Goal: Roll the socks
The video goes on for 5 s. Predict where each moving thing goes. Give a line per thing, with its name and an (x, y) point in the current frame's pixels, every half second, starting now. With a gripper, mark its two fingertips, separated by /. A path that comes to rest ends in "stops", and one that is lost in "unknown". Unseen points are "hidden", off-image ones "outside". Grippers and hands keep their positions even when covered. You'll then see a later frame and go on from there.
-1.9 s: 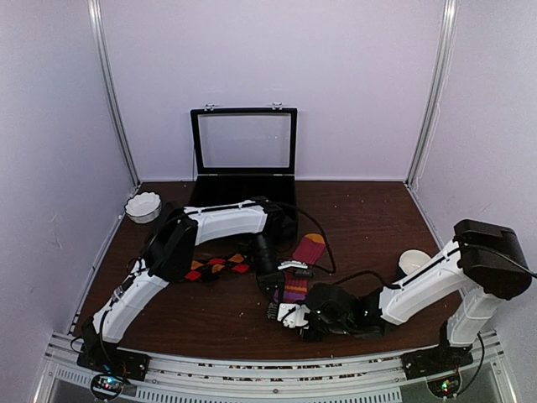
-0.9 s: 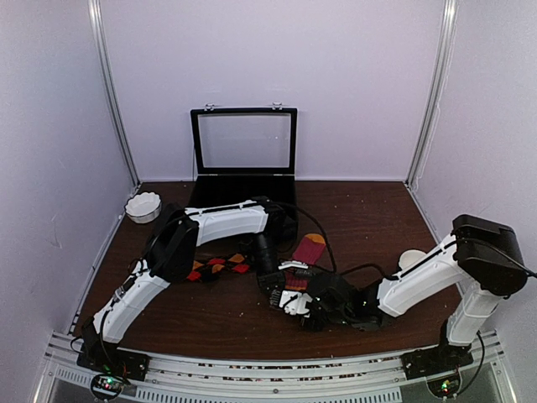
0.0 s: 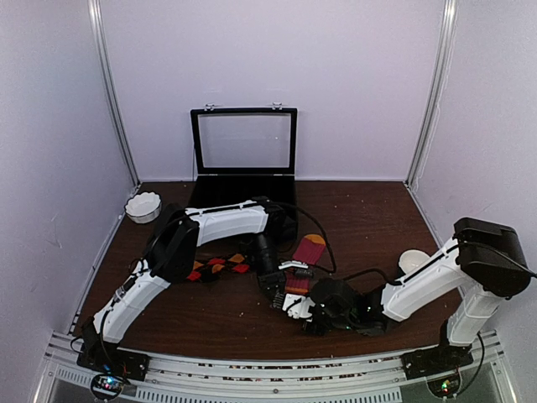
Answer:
left gripper: (275, 304)/(279, 303) (272, 300)/(277, 300) (269, 296)/(274, 296) (266, 291)/(272, 293) (273, 295)/(279, 297) (277, 298)/(284, 300) (281, 301)/(289, 303) (273, 302)/(278, 304) (275, 298)/(280, 300) (280, 302)/(285, 304) (284, 300)/(289, 301)
right gripper: (290, 312)/(293, 305) (290, 309)/(292, 303) (290, 306)/(292, 301) (290, 302)/(291, 299) (290, 301)/(291, 298) (291, 301)/(292, 298) (292, 301)/(294, 298) (296, 302)/(297, 299) (297, 302)/(299, 299) stops

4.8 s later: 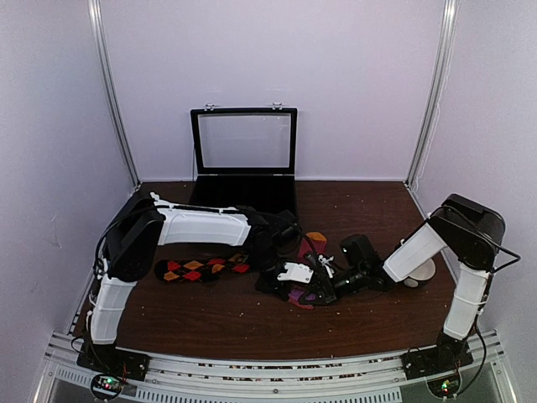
left gripper: (284, 299)/(289, 301) (285, 302)/(289, 302) (275, 299)/(279, 299) (273, 303)/(277, 303) (272, 306)/(276, 306) (272, 306)/(276, 306) (271, 306)/(276, 306) (262, 285)/(270, 284) (256, 274)/(265, 274) (263, 290)/(271, 292) (272, 298)/(278, 300)
right gripper: (298, 302)/(300, 299) (308, 301)/(310, 298) (321, 303)/(323, 300) (306, 316)/(311, 308) (291, 322)/(297, 311) (288, 314)/(292, 304) (288, 310)/(291, 302) (287, 308)/(289, 302) (287, 304)/(289, 301) stops

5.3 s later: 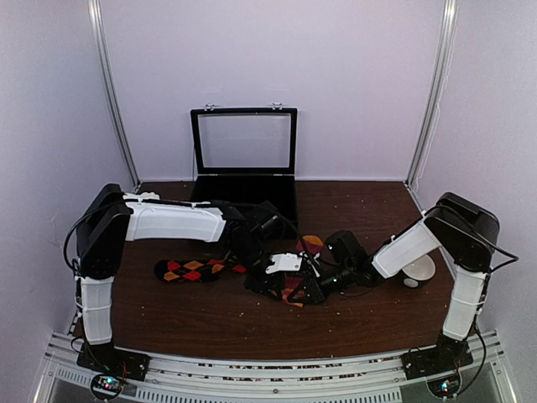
right gripper: (287, 301)/(289, 297) (287, 301)/(289, 297) (287, 301)/(289, 297) (291, 300)/(293, 296) (306, 299)/(308, 296) (322, 299)/(323, 296) (349, 296)/(333, 270) (343, 315)/(324, 297) (316, 313)/(305, 301) (292, 307)/(293, 296) (284, 302)/(288, 294)

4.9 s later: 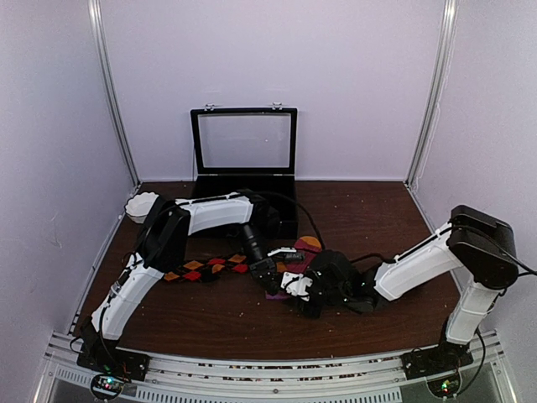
left gripper: (272, 295)/(276, 294) (262, 286)/(267, 286) (256, 279)/(262, 279) (259, 283)/(265, 284) (267, 293)/(272, 295) (272, 293)/(277, 295) (274, 291)/(279, 293) stops
right gripper: (284, 302)/(288, 294) (283, 297)/(286, 292) (281, 293)/(283, 289) (280, 290)/(282, 286) (282, 289)/(284, 285) (283, 289)/(284, 285) (283, 289)/(285, 286) (288, 292)/(290, 289) (300, 300)/(301, 296) (312, 308)/(312, 304) (320, 333)/(306, 326)

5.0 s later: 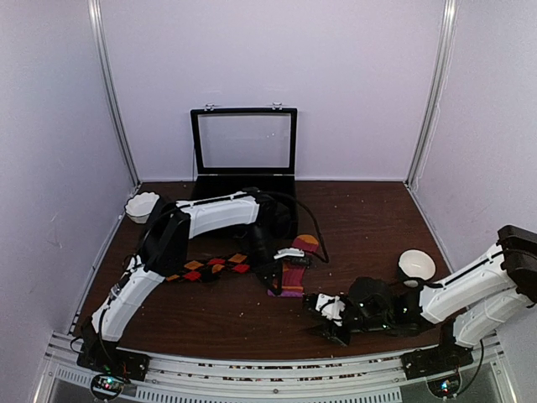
left gripper: (276, 295)/(280, 294) (273, 296)/(277, 295) (271, 296)/(275, 295) (261, 292)/(267, 291) (245, 271)/(255, 272) (250, 288)/(257, 288) (270, 295)/(275, 295) (273, 296)/(278, 297) (275, 290)/(280, 291) (275, 294)/(280, 295) (281, 293)/(285, 292)
right gripper: (321, 336)/(305, 328) (288, 309)/(293, 297) (284, 302)/(288, 292) (283, 301)/(286, 295) (282, 304)/(284, 300) (283, 303)/(284, 300) (287, 301)/(289, 298) (288, 300)/(289, 297) stops

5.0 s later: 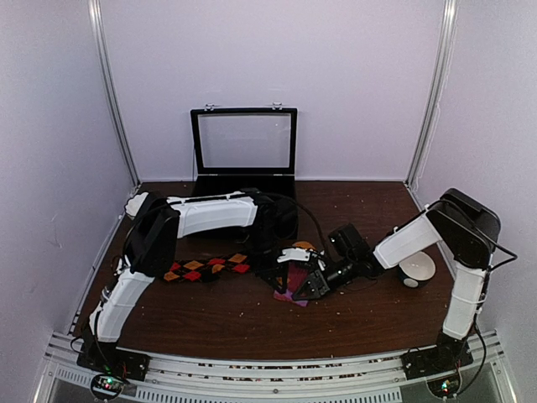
magenta striped sock: (294, 275) (293, 273) (286, 270) (283, 268) (282, 268) (281, 268) stops
left gripper: (281, 293)/(285, 292) (282, 295)/(286, 295) (272, 291)/(277, 290) (269, 289)/(273, 288) (267, 287)/(271, 286) (266, 286)/(270, 285) (265, 285)/(269, 285) (255, 276)/(261, 275) (242, 271)/(251, 270) (242, 288)/(249, 291) (252, 298)/(258, 301)
right gripper: (292, 299)/(294, 296) (306, 297)/(307, 294) (313, 306)/(310, 301) (329, 310)/(314, 295) (318, 307)/(306, 291) (292, 299)/(292, 289) (282, 295)/(285, 286) (278, 293)/(280, 288) (274, 294)/(275, 291) stops

